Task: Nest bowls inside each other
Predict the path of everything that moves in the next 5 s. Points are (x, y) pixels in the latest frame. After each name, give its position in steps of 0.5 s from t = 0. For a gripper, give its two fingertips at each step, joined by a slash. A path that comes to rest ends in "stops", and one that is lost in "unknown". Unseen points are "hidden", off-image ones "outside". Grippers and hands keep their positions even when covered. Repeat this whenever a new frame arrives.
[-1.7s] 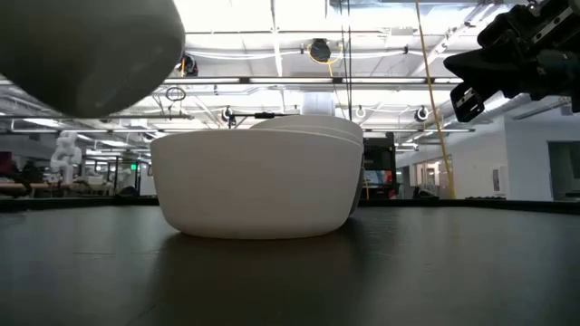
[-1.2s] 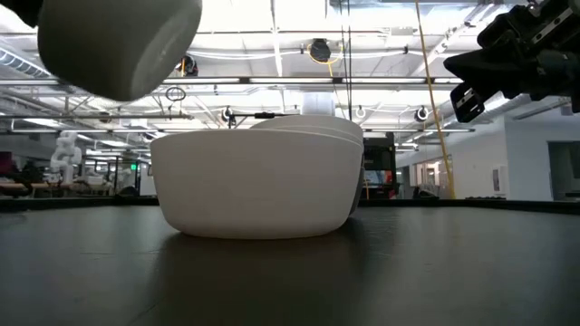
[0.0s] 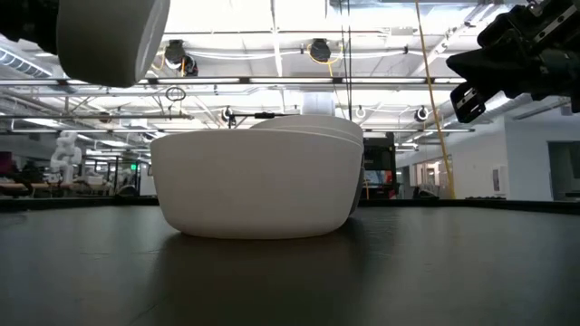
light grey bowl: (112, 24) (126, 6) (179, 10) (241, 18) (278, 27) (292, 77) (278, 99) (260, 121) (253, 129) (250, 134) (247, 137)
white bowl: (304, 146) (304, 146) (304, 146) (304, 146) (304, 146) (304, 146) (292, 146) (262, 147) (253, 145) (249, 143) (246, 142)
white bowl: (304, 156) (304, 156) (304, 156) (304, 156) (304, 156) (304, 156) (292, 156) hidden hidden hidden hidden
left gripper: (127, 35)/(127, 48) (136, 17)/(137, 30) (183, 21)/(183, 33) (240, 30)/(238, 42) (272, 42)/(267, 53) (284, 92)/(278, 100) (273, 112)/(270, 118) (259, 131)/(257, 137) (253, 132)/(250, 139) (249, 127)/(246, 137) (251, 106)/(257, 113)

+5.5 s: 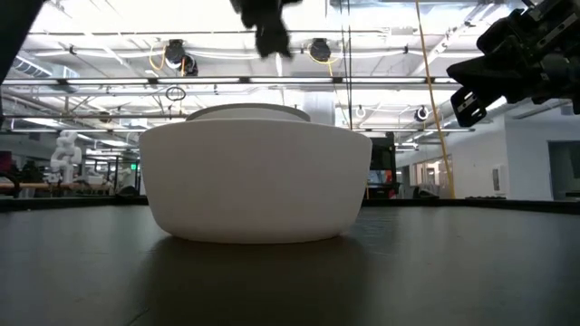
left gripper: (264, 58)/(289, 56) (243, 3)/(244, 23) (207, 25)/(209, 45) (170, 47)/(173, 67) (143, 59)/(150, 78) (130, 55)/(144, 75) (116, 51)/(138, 72) (112, 51)/(136, 71) (114, 61)/(138, 80) (116, 75)/(140, 92) (116, 75)/(140, 92)
right gripper: (447, 70)/(451, 98) (447, 70)/(451, 98) (446, 68)/(451, 97) (446, 67)/(451, 96) (446, 64)/(451, 95) (445, 60)/(451, 92) (445, 55)/(451, 89) (445, 32)/(446, 69) (414, 0)/(418, 32) (362, 17)/(378, 37) (344, 58)/(352, 85)

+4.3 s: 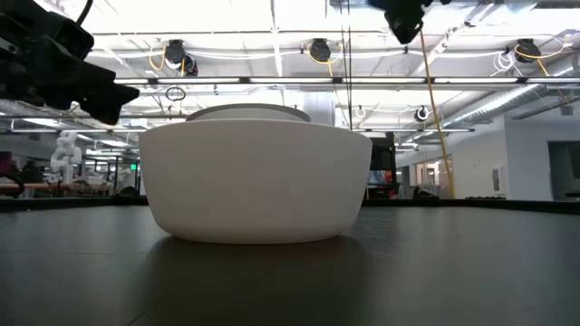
white bowl: (256, 180) (256, 180) (256, 180) (256, 180) (264, 180) (305, 162) (336, 66) (390, 14) (459, 19) (489, 50) (488, 74)
right gripper: (370, 1)/(388, 18) (352, 42)/(362, 66) (333, 82)/(336, 114) (330, 127)/(343, 150) (335, 143)/(348, 161) (358, 151)/(366, 158) (374, 74)/(382, 86) (412, 31)/(416, 47) (462, 36)/(461, 52) (480, 62)/(476, 74) (477, 81)/(471, 91)

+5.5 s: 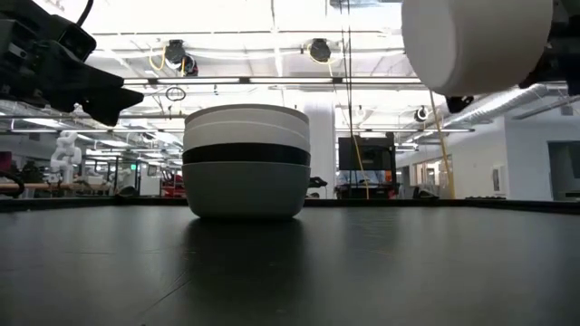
light grey bowl: (247, 137) (247, 137) (247, 137) (247, 137) (247, 137) (247, 137) (247, 137) (248, 136) (253, 132) (264, 132) (273, 132)
white bowl: (478, 27) (413, 11) (344, 16) (312, 19) (302, 24) (272, 44) (253, 58) (251, 83) (258, 108) (268, 113) (276, 116)
white bowl: (246, 142) (246, 142) (246, 142) (246, 142) (246, 142) (246, 142) (246, 142) (247, 142) (252, 142) (264, 143) (273, 143)
white bowl: (246, 154) (246, 154) (246, 154) (246, 154) (246, 154) (246, 154) (246, 154) (247, 154) (252, 154) (264, 154) (273, 155)
black bowl: (246, 172) (246, 172) (246, 172) (246, 172) (246, 172) (246, 172) (246, 172) (247, 172) (252, 172) (263, 172) (273, 172)
dark grey bowl: (246, 189) (246, 189) (246, 189) (246, 189) (246, 189) (246, 189) (246, 189) (247, 189) (252, 189) (263, 189) (273, 189)
left gripper: (124, 81)/(144, 97) (126, 83)/(145, 98) (126, 83)/(145, 98) (126, 83)/(145, 98) (125, 83)/(144, 97) (126, 87)/(145, 101) (126, 96)/(146, 110) stops
right gripper: (452, 46)/(448, 59) (399, 31)/(394, 43) (337, 35)/(335, 46) (308, 38)/(307, 49) (301, 43)/(300, 53) (274, 62)/(276, 71) (259, 74)/(263, 83) (260, 99)/(265, 106) (271, 123)/(276, 129) (278, 127)/(284, 133) (285, 129)/(291, 135)

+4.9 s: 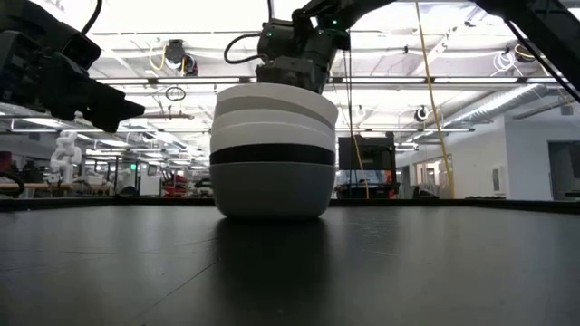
white bowl: (275, 118) (279, 110) (282, 103) (285, 96) (284, 110) (284, 112) (284, 112) (284, 114) (284, 126) (284, 129) (285, 122)
right gripper: (285, 130)/(290, 136) (288, 124)/(293, 129) (291, 117)/(296, 123) (294, 110)/(298, 117) (292, 122)/(297, 128) (291, 125)/(296, 131) (289, 122)/(296, 130) (285, 118)/(298, 129) (293, 108)/(305, 125) stops

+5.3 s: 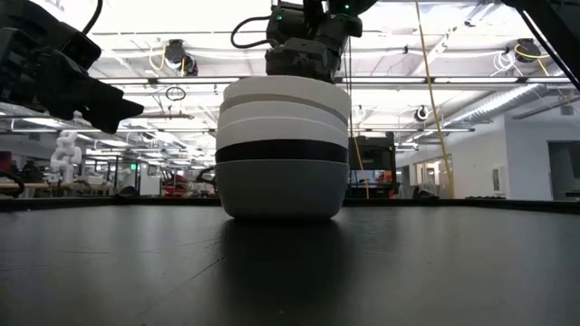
light grey bowl: (284, 129) (286, 125) (289, 120) stops
left gripper: (124, 93)/(144, 109) (124, 93)/(144, 109) (124, 93)/(144, 109) (124, 93)/(144, 109) (124, 93)/(144, 109) (123, 91)/(144, 106) (122, 87)/(143, 102) (117, 68)/(141, 87) (116, 58)/(141, 77) (123, 65)/(145, 82) (135, 81)/(152, 95)
right gripper: (296, 110)/(303, 120) (297, 118)/(302, 126) (297, 125)/(302, 131) (295, 127)/(299, 133) (289, 125)/(297, 134) (294, 88)/(312, 98) (307, 30)/(340, 39) outside (445, 0)/(452, 3) (445, 18)/(458, 23) (446, 48)/(467, 57)

